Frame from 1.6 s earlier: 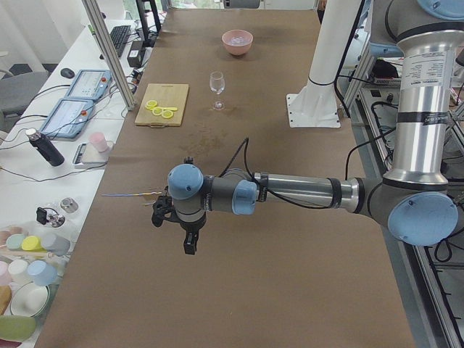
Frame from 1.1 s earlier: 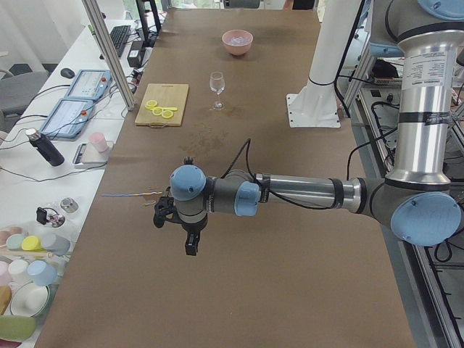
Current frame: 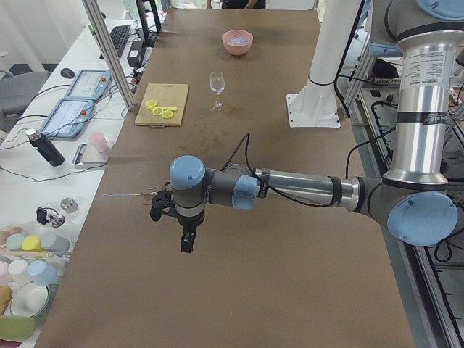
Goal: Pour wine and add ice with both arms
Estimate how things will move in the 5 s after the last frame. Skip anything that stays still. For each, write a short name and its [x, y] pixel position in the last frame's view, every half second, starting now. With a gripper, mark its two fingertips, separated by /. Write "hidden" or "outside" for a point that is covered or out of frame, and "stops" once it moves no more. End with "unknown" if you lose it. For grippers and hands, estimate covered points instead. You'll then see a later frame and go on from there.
robot's left gripper: [190, 249]/[196, 224] [186, 237]/[194, 213] [189, 203]/[195, 180] [193, 174]/[199, 154] [202, 175]/[205, 156] [211, 171]/[212, 154] [211, 167]/[212, 151] [203, 168]/[203, 154] [198, 171]/[198, 157] [199, 172]/[199, 157] [198, 175]/[198, 161]

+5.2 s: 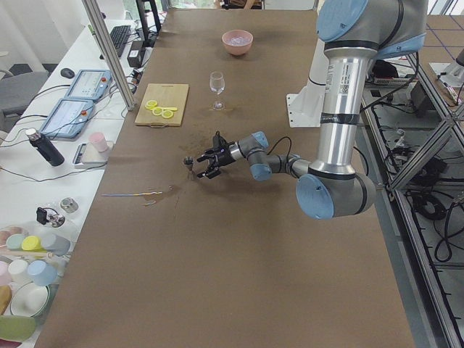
steel jigger: [189, 168] [189, 168] [189, 168] [189, 168] [189, 168] [189, 164] [188, 161] [189, 144] [192, 121] [196, 109] [207, 98]
robot's left gripper: [198, 176]/[197, 162] [196, 175]/[196, 161] [192, 175]/[191, 161] [186, 175]/[185, 161] [186, 178]/[185, 165] [184, 176]/[183, 168] [183, 170]/[182, 167] [183, 147]/[183, 144] [186, 125]/[186, 122] [189, 115]/[190, 111] [199, 103]/[201, 100]

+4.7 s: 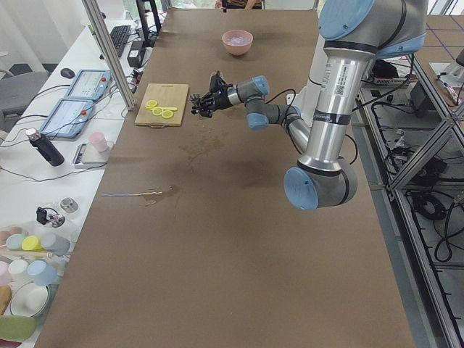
steel jigger: [198, 106] [212, 94] [226, 82] [233, 74] [235, 71] [232, 69] [230, 67] [230, 67] [231, 67] [229, 67] [226, 67]
robot's left gripper: [192, 112]/[193, 109] [205, 97]/[206, 94] [221, 85]/[223, 83] [229, 81]/[230, 79] [230, 77]/[231, 75] [224, 76]/[226, 73] [225, 76]/[227, 74] [227, 75]/[229, 73] [228, 77]/[230, 75] [226, 77]/[227, 75] [224, 77]/[226, 75]

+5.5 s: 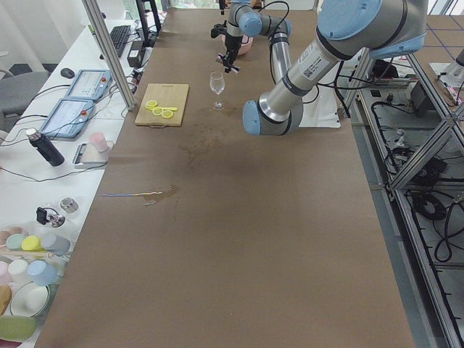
steel jigger: [228, 65] [229, 63] [228, 63] [227, 62] [227, 63] [221, 66] [211, 78] [201, 97] [202, 113] [210, 128] [217, 142]
robot's left gripper: [227, 74]/[229, 72] [228, 75]/[230, 74] [228, 72]/[230, 71] [227, 72]/[229, 71] [228, 72]/[229, 71] [222, 76]/[223, 74] [208, 82]/[210, 80] [195, 102]/[196, 99] [196, 128]/[196, 125] [211, 140]/[210, 137] [212, 148]/[211, 145]

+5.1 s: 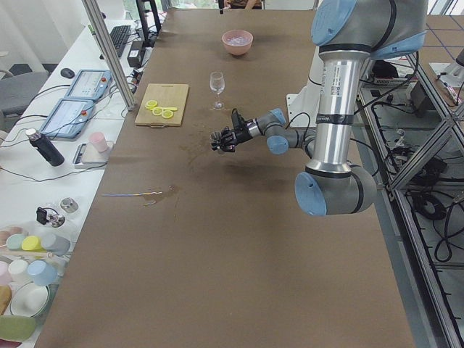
robot's left gripper: [212, 149]/[212, 146] [215, 150]/[214, 147] [217, 153]/[217, 147] [220, 155]/[218, 142] [221, 150]/[220, 136] [225, 150]/[224, 135] [228, 138]/[228, 123] [218, 135]/[221, 121] [201, 147]/[207, 132] [183, 146]/[190, 132] [176, 143]/[183, 128]
robot's right gripper: [222, 14]/[223, 8] [222, 14]/[223, 8] [222, 14]/[223, 8] [222, 14]/[223, 8] [222, 14]/[223, 8] [222, 13]/[222, 8] [222, 13]/[222, 7] [222, 14]/[222, 9] [224, 21]/[222, 16] [229, 32]/[226, 26] [233, 39]/[230, 33]

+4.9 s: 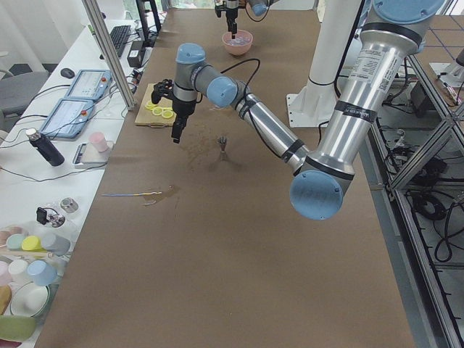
clear ice cube: [239, 41] [239, 41] [238, 41] [234, 37] [230, 34] [222, 40] [214, 46] [216, 59] [219, 67] stops
robot's left gripper: [176, 142]/[183, 127] [177, 144]/[183, 129] [176, 143]/[183, 128] [177, 143]/[183, 128] [175, 147]/[182, 132] [161, 162]/[171, 147] [151, 181]/[166, 165] [151, 187]/[165, 171] stops
robot's right gripper: [233, 39]/[229, 32] [237, 42]/[233, 36] [238, 43]/[236, 39] [236, 41]/[235, 39] [230, 32]/[229, 31] [216, 30]/[216, 29] [213, 46]/[213, 46] [215, 59]/[215, 59] [218, 68]/[218, 67] stops

